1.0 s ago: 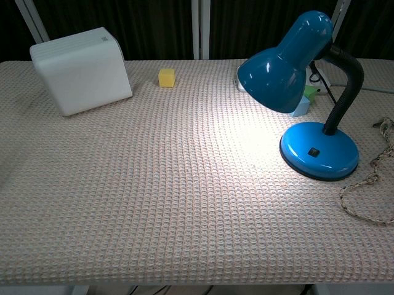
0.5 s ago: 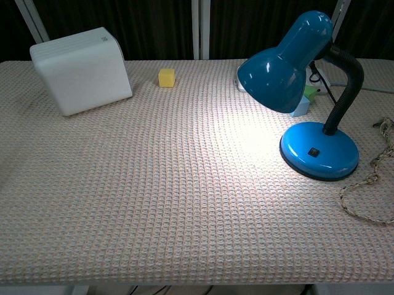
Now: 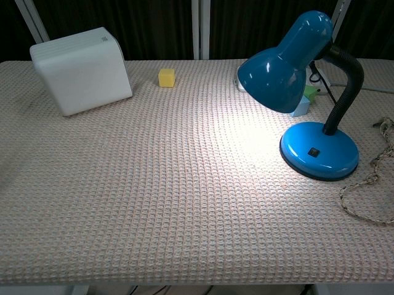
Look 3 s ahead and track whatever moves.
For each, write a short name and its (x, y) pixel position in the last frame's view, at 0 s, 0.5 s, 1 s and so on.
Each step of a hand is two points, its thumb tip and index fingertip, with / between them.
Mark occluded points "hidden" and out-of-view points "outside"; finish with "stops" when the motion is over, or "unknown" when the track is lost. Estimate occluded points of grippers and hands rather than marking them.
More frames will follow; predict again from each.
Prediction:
robot hand: outside (393, 206)/(372, 145) (377, 208)/(323, 146) (368, 210)/(309, 152) (369, 208)/(310, 152) (373, 198)/(316, 139) (380, 184)/(324, 119)

